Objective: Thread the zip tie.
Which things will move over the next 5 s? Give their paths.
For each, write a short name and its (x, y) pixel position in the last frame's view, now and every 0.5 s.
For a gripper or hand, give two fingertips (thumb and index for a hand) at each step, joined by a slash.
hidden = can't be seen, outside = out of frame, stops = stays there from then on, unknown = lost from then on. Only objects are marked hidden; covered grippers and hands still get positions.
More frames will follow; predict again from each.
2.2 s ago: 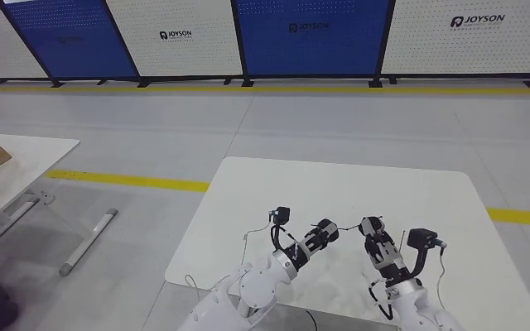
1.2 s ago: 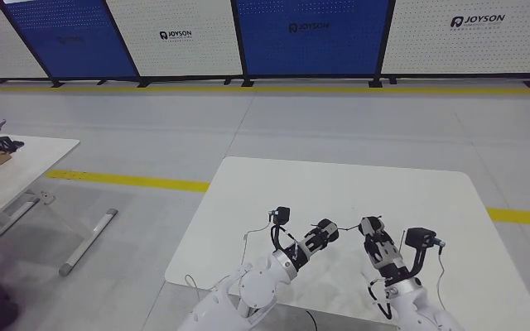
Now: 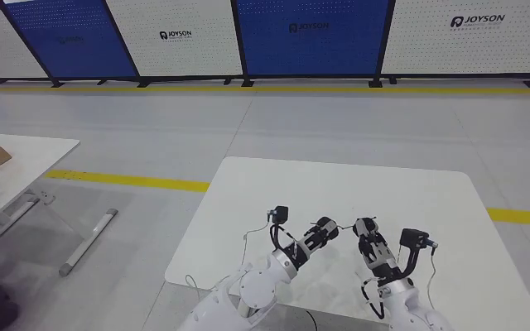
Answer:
robot's left gripper: (335, 221)/(335, 220) (335, 221)/(335, 220) (336, 221)/(336, 221) (338, 222)/(338, 222) (338, 225)/(341, 223) (328, 227)/(341, 221) (338, 223)/(338, 223) (338, 224)/(339, 223) (332, 229)/(347, 224) (340, 224)/(341, 224) (339, 222)/(340, 222)

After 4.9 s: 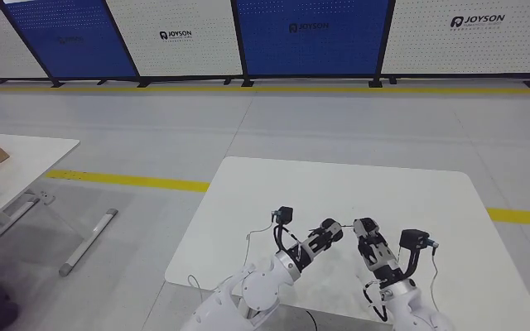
black zip tie 2: (356, 225) (350, 224) (352, 226) (353, 226) (356, 224) (357, 224) (354, 218) (353, 216) (351, 215) (357, 219) (361, 223)
brown cardboard box: (2, 156) (2, 156) (2, 156) (2, 153) (2, 147) stops
robot's right gripper: (352, 220)/(356, 220) (347, 225)/(369, 223) (357, 221)/(357, 221) (353, 221)/(354, 221) (359, 219)/(359, 219) (359, 219)/(359, 219) (350, 222)/(365, 221) (352, 229)/(384, 229) (344, 234)/(383, 228) (342, 231)/(379, 227) (342, 228)/(360, 225)

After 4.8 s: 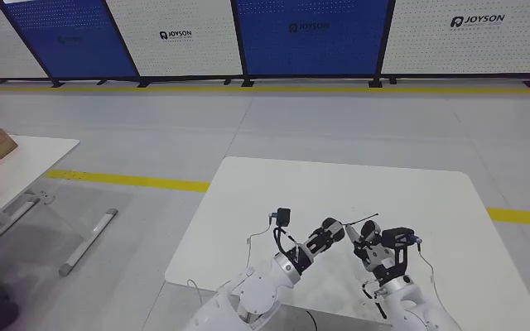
black zip tie 1: (335, 226) (339, 228) (340, 230) (340, 231) (340, 231) (339, 230) (337, 228) (329, 226) (316, 221) (308, 219) (308, 219)
black zip tie 2: (360, 221) (363, 225) (365, 227) (363, 228) (359, 229) (352, 230) (343, 231) (334, 223) (318, 215) (311, 213) (311, 213)
robot's left gripper: (341, 221)/(341, 221) (344, 224)/(344, 224) (345, 226)/(345, 226) (345, 228)/(345, 228) (346, 227)/(347, 226) (346, 223)/(346, 223) (346, 222)/(347, 222) (340, 220)/(340, 220) (314, 210)/(314, 209) stops
robot's right gripper: (342, 228)/(364, 224) (346, 227)/(361, 224) (342, 230)/(358, 226) (347, 228)/(354, 227) (347, 231)/(347, 231) (344, 235)/(344, 234) (343, 236)/(343, 236) (351, 227)/(360, 225) (453, 224)/(451, 236) stops

